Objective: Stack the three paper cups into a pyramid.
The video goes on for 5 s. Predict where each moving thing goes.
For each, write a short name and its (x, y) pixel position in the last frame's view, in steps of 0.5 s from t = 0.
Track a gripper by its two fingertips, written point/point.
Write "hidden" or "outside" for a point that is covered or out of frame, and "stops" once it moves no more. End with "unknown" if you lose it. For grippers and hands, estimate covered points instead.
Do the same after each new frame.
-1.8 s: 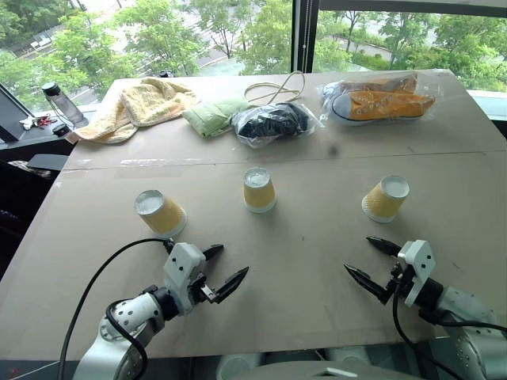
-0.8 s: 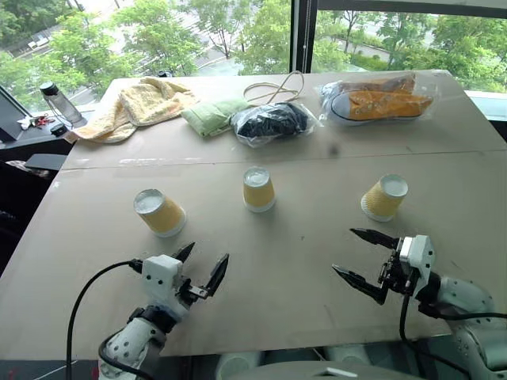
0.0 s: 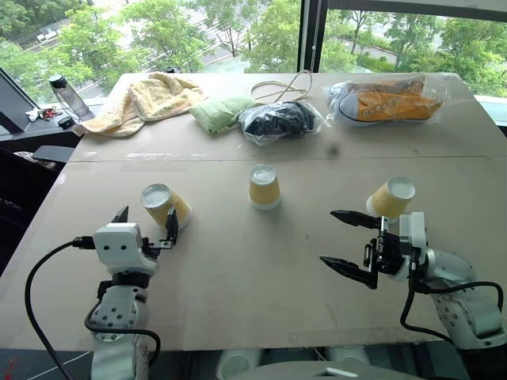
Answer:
yellow paper cup: (166, 207) (166, 207) (167, 206) (227, 217) (296, 233) (323, 228) (335, 225) stops
left gripper: (128, 206)/(173, 204) (140, 192)/(181, 188) (145, 191)/(179, 188) (215, 195)/(239, 207) (295, 206)/(312, 232) (326, 203)/(341, 230) (341, 198)/(356, 231) (326, 172)/(347, 210) (252, 162)/(282, 183) (238, 163)/(269, 179) (248, 160)/(278, 176)
right gripper: (330, 212)/(319, 256) (326, 211)/(314, 254) (325, 209)/(313, 253) (336, 207)/(321, 248) (355, 206)/(336, 244) (379, 210)/(359, 248) (391, 213)/(372, 252) (392, 210)/(373, 250) (390, 195)/(371, 235) (388, 193)/(370, 232) (388, 197)/(369, 235)

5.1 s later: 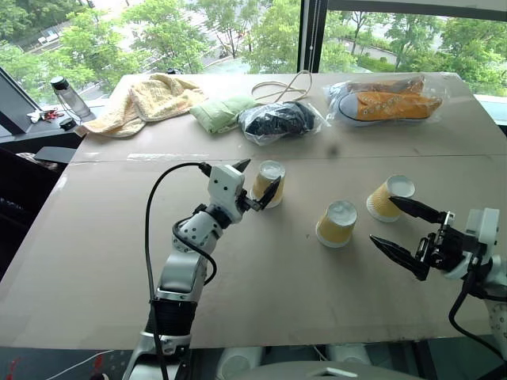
yellow paper cup: (268, 184) (272, 190) (276, 196) (291, 211) (306, 224) (306, 224) (306, 224) (302, 226) stops
yellow paper cup: (391, 199) (391, 199) (391, 199) (391, 199) (391, 199) (391, 198) (391, 197) (387, 193) (380, 189) (343, 178) (333, 197)
left gripper: (250, 159)/(280, 176) (257, 167)/(285, 182) (264, 175)/(290, 189) (285, 189)/(307, 207) (302, 199)/(321, 224) (292, 192)/(307, 225) (282, 184)/(293, 226) (283, 180)/(292, 226) (281, 180)/(292, 224) (267, 190)/(278, 231) (268, 191)/(279, 232)
right gripper: (388, 198)/(369, 236) (387, 200)/(368, 238) (386, 201)/(367, 239) (387, 205)/(368, 242) (391, 206)/(370, 240) (404, 194)/(377, 220) (417, 183)/(385, 199) (410, 180)/(385, 191) (402, 178)/(381, 189) (368, 160)/(349, 183) (354, 177)/(339, 202)

